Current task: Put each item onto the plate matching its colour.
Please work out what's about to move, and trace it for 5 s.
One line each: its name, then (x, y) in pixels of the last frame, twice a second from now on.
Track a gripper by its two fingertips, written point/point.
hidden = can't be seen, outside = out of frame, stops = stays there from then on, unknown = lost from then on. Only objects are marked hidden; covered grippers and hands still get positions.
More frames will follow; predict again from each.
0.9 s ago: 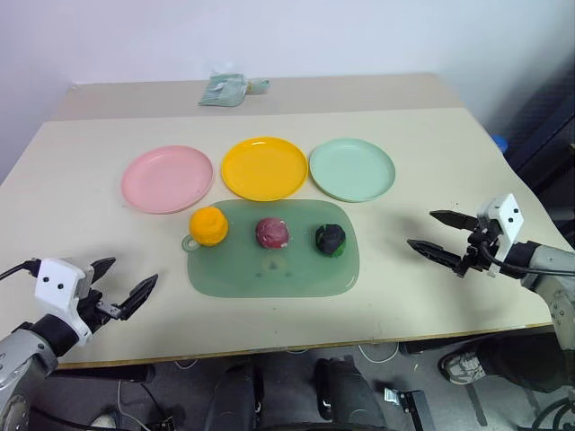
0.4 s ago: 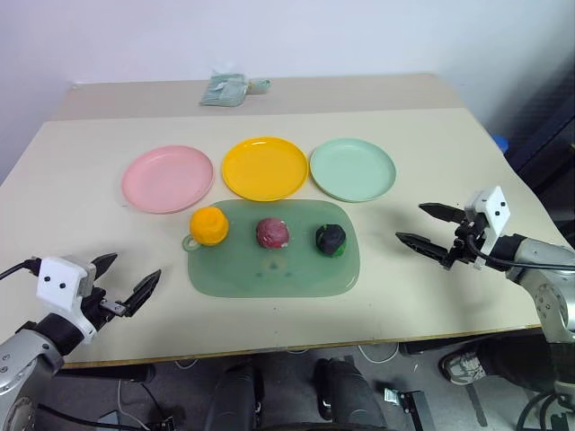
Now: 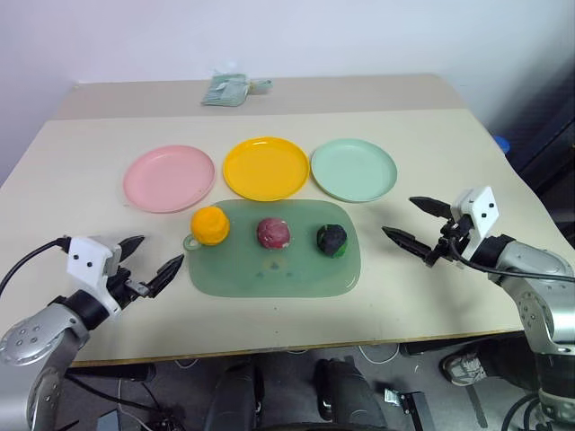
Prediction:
yellow dough ball: (208, 225) (208, 225) (208, 225) (212, 223) (214, 203) (245, 179) (255, 175) stops
dark pink dough ball: (273, 233) (273, 233) (273, 233) (273, 233) (273, 233) (273, 233) (273, 233) (273, 233) (273, 233) (274, 225) (192, 184)
left gripper: (145, 236)/(184, 254) (172, 219)/(207, 239) (196, 212)/(227, 233) (202, 207)/(231, 225) (205, 187)/(234, 199) (236, 165)/(262, 172) (231, 147)/(265, 149) (245, 189)/(272, 216) (264, 212)/(286, 242) (263, 211)/(285, 234) (177, 176)/(206, 183)
right gripper: (409, 198)/(382, 227) (389, 203)/(363, 236) (342, 213)/(319, 250) (337, 212)/(313, 251) (331, 209)/(307, 250) (327, 205)/(301, 244) (327, 204)/(300, 242) (336, 219)/(314, 259) (339, 225)/(318, 265) (336, 226)/(314, 266) (330, 223)/(308, 264)

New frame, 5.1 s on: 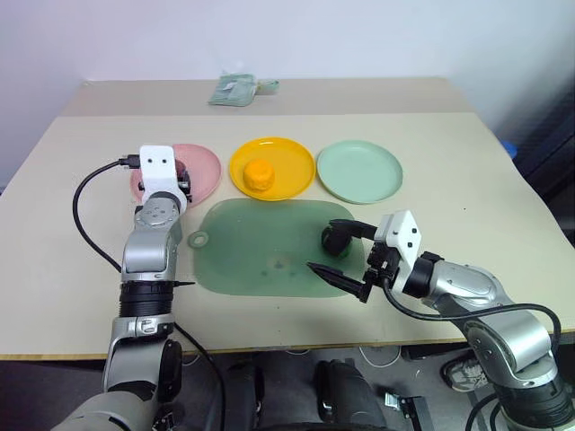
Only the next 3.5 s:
dark pink dough ball: (172, 174) (176, 184) stops
dark green dough ball: (332, 240) (332, 240) (332, 240) (332, 239) (332, 238) (330, 196) (350, 170) (350, 171)
left gripper: (155, 167)/(186, 171) (147, 176)/(198, 173) (216, 209)/(248, 232) (264, 236)/(283, 275) (268, 246)/(286, 286) (266, 233)/(287, 270) (252, 207)/(280, 235) (210, 208)/(241, 235)
right gripper: (329, 222)/(306, 263) (329, 223)/(306, 263) (338, 219)/(314, 254) (342, 217)/(318, 247) (337, 222)/(319, 243) (324, 182)/(317, 193) (345, 156)/(340, 175) (364, 161)/(336, 189)

